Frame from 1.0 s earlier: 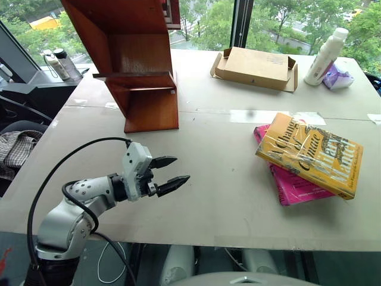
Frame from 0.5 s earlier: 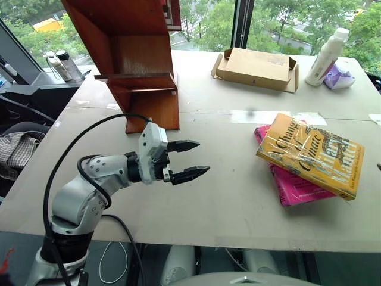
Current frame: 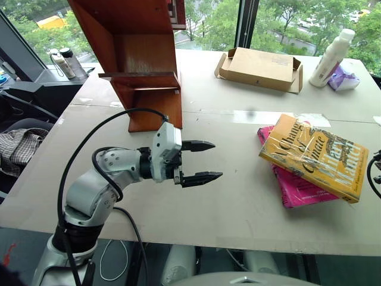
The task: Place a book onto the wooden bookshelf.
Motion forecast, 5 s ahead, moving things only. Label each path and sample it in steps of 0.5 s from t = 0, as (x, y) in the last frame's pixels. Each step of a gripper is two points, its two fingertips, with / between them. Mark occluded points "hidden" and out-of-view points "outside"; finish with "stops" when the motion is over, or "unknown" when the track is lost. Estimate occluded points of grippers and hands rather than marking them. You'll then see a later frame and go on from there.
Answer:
yellow hardcover book: (313, 155) (313, 155) (282, 147) (252, 141) (235, 138) (235, 138) (234, 136) (232, 104) (219, 20) (149, 33) (149, 54)
pink book: (296, 163) (296, 163) (288, 160) (260, 157) (243, 155) (243, 155) (243, 155) (243, 155) (243, 155) (243, 155) (235, 153)
left gripper: (215, 146)/(223, 173) (217, 151)/(225, 178) (217, 154)/(225, 181) (198, 156)/(209, 177) (184, 154)/(194, 167) (198, 141)/(197, 148) (215, 128)/(211, 142) (215, 100)/(210, 112) (212, 21)/(199, 42) (152, 35)/(146, 52) (158, 49)/(152, 63)
right gripper: outside (351, 166)/(354, 162) (316, 160)/(318, 155) (301, 159)/(304, 155) (304, 170)/(313, 156) (308, 188)/(324, 153) (300, 188)/(319, 154) (302, 169)/(324, 137) (318, 115)/(343, 88) (299, 107)/(320, 76) (302, 113)/(324, 81)

